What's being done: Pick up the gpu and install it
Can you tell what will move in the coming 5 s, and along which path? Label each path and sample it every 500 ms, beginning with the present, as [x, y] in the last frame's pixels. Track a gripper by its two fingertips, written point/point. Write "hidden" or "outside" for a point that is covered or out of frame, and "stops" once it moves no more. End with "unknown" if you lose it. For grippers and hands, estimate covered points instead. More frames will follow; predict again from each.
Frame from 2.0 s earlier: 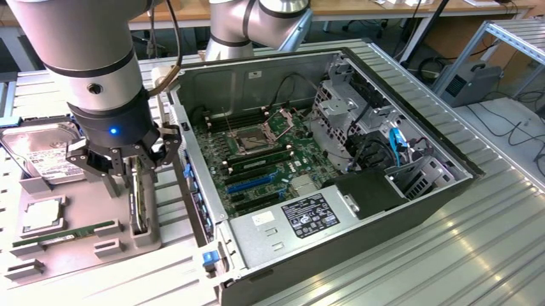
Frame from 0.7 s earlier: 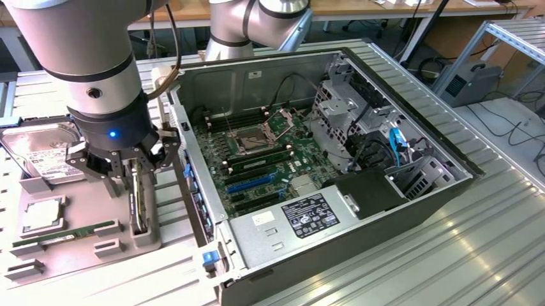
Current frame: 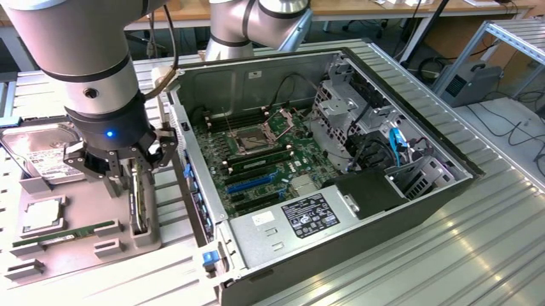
gripper: [151, 180]/[128, 184] [147, 179]/[125, 184] [147, 180]/[125, 185] [145, 180]/[123, 185] [145, 182]/[123, 186] [145, 181]/[123, 186] [144, 180]/[123, 185] [145, 181]/[124, 185] [145, 181]/[124, 185] [141, 182]/[128, 184] [140, 182]/[129, 184]

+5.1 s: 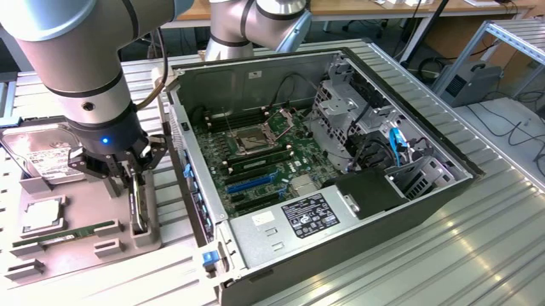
gripper: [140, 182]/[129, 184] [140, 182]/[129, 184] [140, 182]/[129, 184] [139, 180]/[128, 182] [139, 178]/[127, 181] [138, 177]/[127, 179] [138, 176]/[126, 178] [137, 175]/[126, 177] stops

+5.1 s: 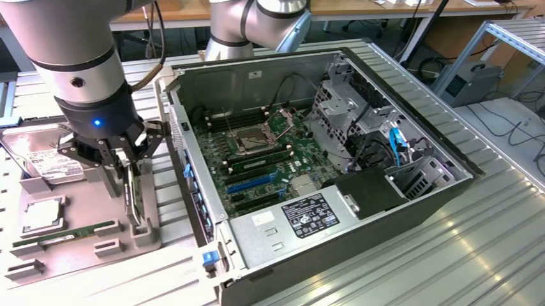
graphics card: [133, 186] [132, 185] [132, 185] [131, 184] [129, 180] [126, 173] [124, 169] [123, 167] stops
gripper: [136, 172]/[124, 174] [136, 170]/[124, 173] [135, 169]/[123, 172] [135, 168]/[123, 170] [133, 162]/[120, 164] [129, 152]/[116, 154] [127, 147]/[114, 149] [127, 145]/[113, 148] [126, 144]/[113, 146] stops

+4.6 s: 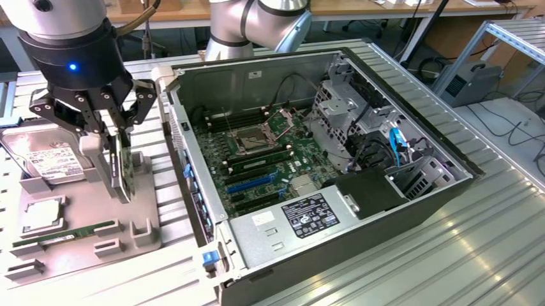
graphics card: [122, 164] [121, 163] [120, 161] [120, 160] [119, 159] [119, 158] [118, 157] [118, 155] stops
gripper: [126, 142]/[112, 144] [125, 140]/[111, 142] [124, 139]/[110, 141] [124, 137]/[110, 139] [123, 136]/[109, 138] [123, 134]/[109, 137] [122, 133]/[108, 135] [122, 132]/[108, 134] [121, 130]/[107, 132] stops

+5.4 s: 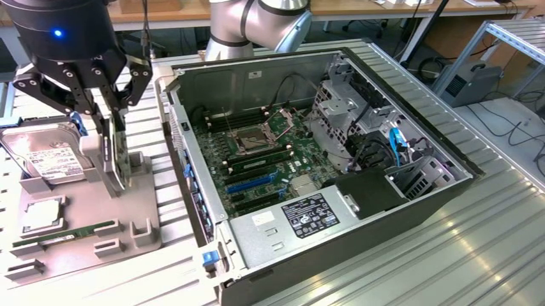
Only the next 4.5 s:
graphics card: [116, 150] [115, 149] [114, 147] [114, 145] [113, 144] [112, 143] [111, 141] [110, 139] [110, 137] [108, 134]
gripper: [120, 126]/[105, 128] [119, 125]/[105, 127] [119, 122]/[104, 125] [118, 120]/[103, 122] [117, 118]/[102, 120] [117, 118]/[102, 120] [116, 115]/[101, 117] [115, 113]/[100, 115] [114, 111]/[99, 113] [114, 108]/[98, 110]

